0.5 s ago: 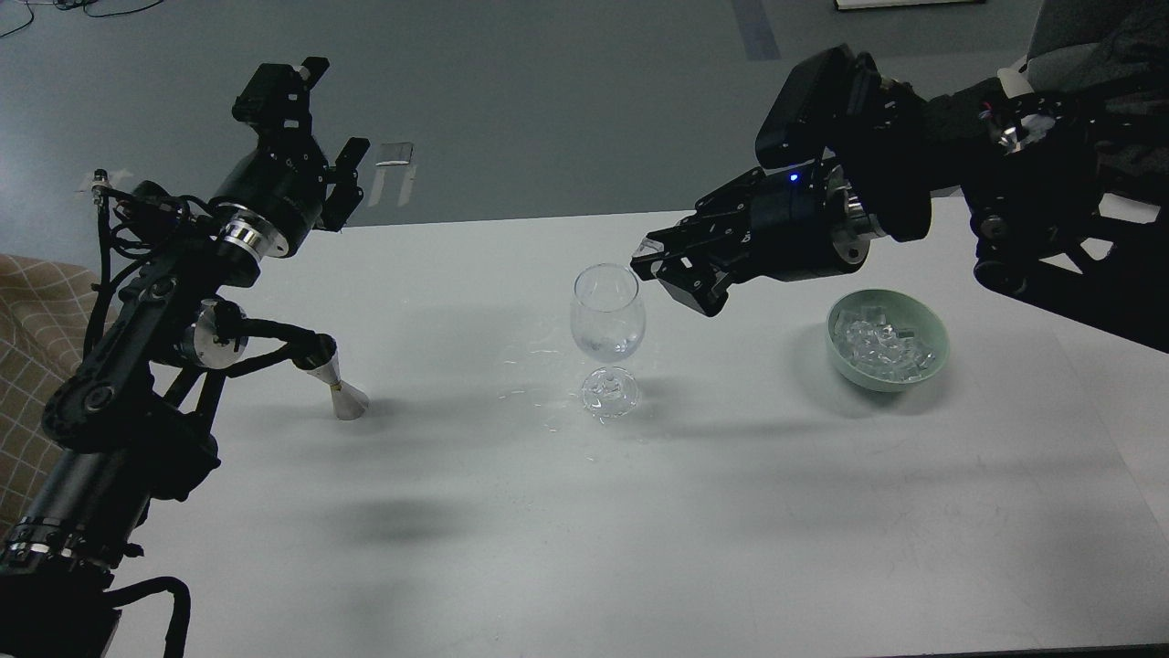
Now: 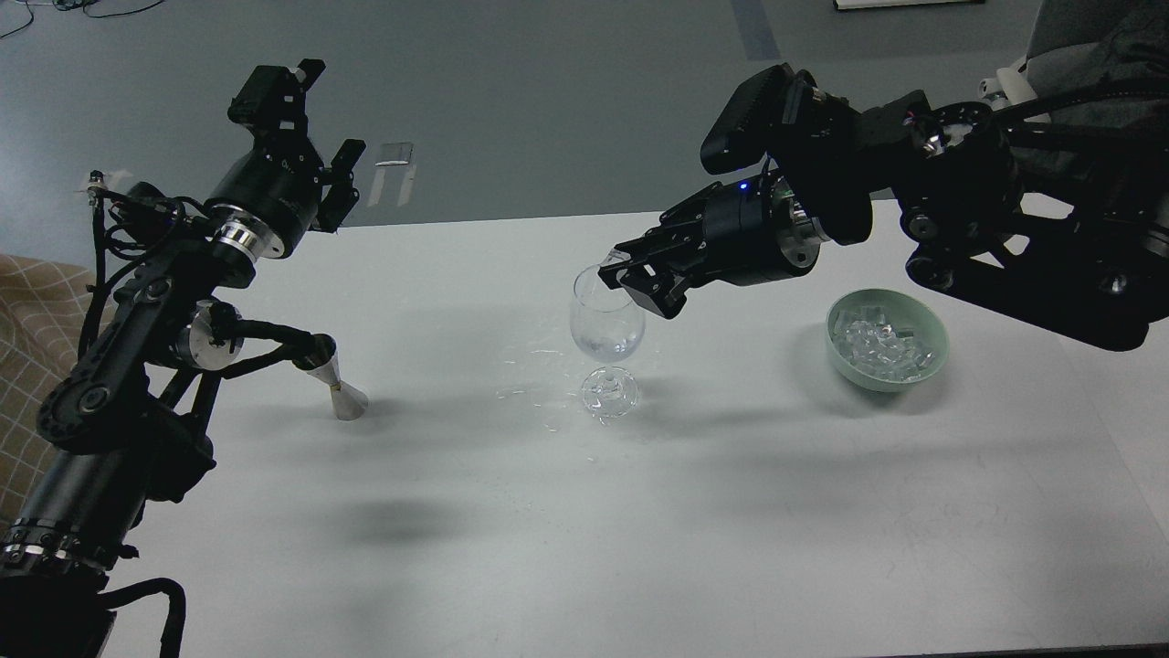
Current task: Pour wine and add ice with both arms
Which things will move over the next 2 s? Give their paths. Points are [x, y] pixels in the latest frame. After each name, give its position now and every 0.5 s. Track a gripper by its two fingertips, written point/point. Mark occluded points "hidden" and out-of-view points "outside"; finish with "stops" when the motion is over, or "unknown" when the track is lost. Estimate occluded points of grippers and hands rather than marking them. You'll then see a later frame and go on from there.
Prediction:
clear ice cube: [617, 261] [612, 267] [610, 293] [608, 319] [606, 338]
robot's right gripper: [616, 275]/[616, 275] [612, 281]/[612, 281] [600, 298]/[619, 271] [610, 143]/[639, 120] outside

